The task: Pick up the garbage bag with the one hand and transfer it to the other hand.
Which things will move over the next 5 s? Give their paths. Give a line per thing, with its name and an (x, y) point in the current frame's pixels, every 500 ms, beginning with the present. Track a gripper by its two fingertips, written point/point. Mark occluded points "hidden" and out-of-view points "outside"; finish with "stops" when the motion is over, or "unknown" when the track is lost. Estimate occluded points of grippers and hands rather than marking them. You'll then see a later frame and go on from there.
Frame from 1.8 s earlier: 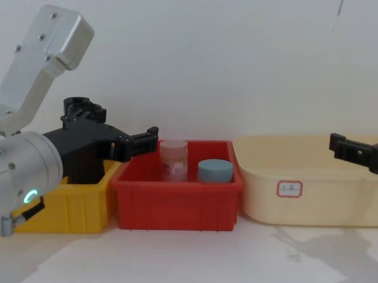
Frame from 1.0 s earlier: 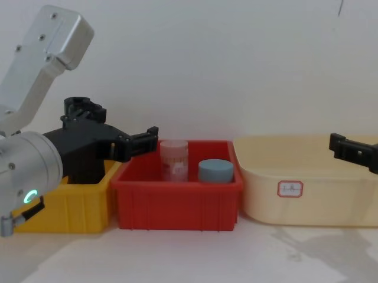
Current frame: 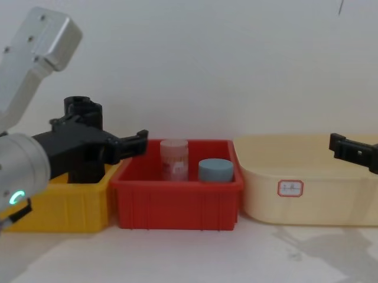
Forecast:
black garbage bag roll: (87, 158) (87, 158) (87, 158) (86, 158) (85, 158) (89, 141) (101, 100) (113, 59) (139, 38) (178, 49) (200, 60)
left gripper: (145, 141)/(94, 120) (122, 135)/(80, 121) (104, 129)/(70, 122) (104, 127)/(76, 121) (105, 126)/(82, 121) (106, 124)/(86, 120) outside outside outside (191, 3)/(175, 3) (214, 11)/(198, 11)
right gripper: (333, 143)/(377, 130) (333, 143)/(377, 130) (333, 143)/(377, 130) (333, 143)/(377, 130) (333, 143)/(377, 130) (332, 141)/(377, 128) (329, 138)/(377, 125) (327, 135)/(377, 122) (309, 119)/(360, 106) (264, 92)/(313, 79) (224, 84)/(269, 68)

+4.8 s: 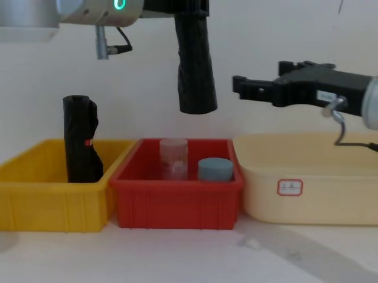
black garbage bag roll: (194, 57) (210, 64) (217, 65) (221, 63) (224, 62) (224, 62) (233, 59) (269, 54) (305, 67) (316, 142) (318, 157)
left gripper: (207, 7)/(191, 7) (223, 16)/(207, 16) (231, 17)/(215, 17) (236, 13)/(220, 13) (239, 12)/(223, 12) (240, 12)/(224, 12) (248, 9)/(225, 11) (235, 3)/(206, 5) (200, 4)/(170, 8) (173, 13)/(144, 17) (166, 17)/(137, 20)
right gripper: (235, 84)/(281, 69) (209, 83)/(250, 65) (196, 85)/(236, 75) (193, 89)/(229, 83) (197, 91)/(224, 86) (201, 90)/(219, 87) (210, 86)/(226, 84) (244, 82)/(258, 81) (280, 96)/(291, 95) (292, 108)/(313, 107) (292, 106)/(320, 104)

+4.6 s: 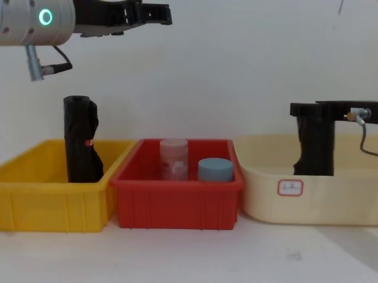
left gripper: (169, 15)/(141, 18) (165, 17)/(136, 20) (161, 19)/(132, 21) stops
right gripper: (292, 110)/(317, 108) (293, 105)/(320, 103) (290, 83)/(320, 81) (269, 44)/(303, 42) (223, 41)/(259, 34) (171, 68)/(207, 54) (158, 90)/(193, 75) (146, 112)/(178, 96) (159, 137)/(188, 120) (173, 150)/(199, 135) (183, 163)/(208, 148)

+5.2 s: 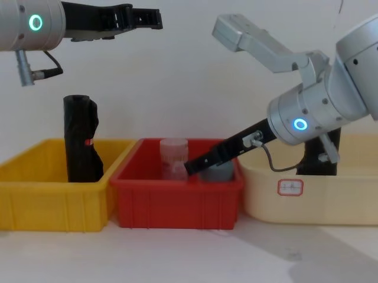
toothpick jar with blue lid: (215, 187) (215, 187) (215, 187) (216, 185) (238, 153) (267, 114) (287, 106) (283, 176) stops
right gripper: (187, 169)/(211, 153) (193, 174)/(217, 158) (198, 175)/(218, 161) (200, 174)/(215, 162) (225, 141)/(237, 132) (254, 101)/(266, 95) (277, 74)/(291, 69) (278, 73)/(304, 67) (268, 83)/(298, 76) (255, 92)/(289, 84) (251, 94)/(286, 86)

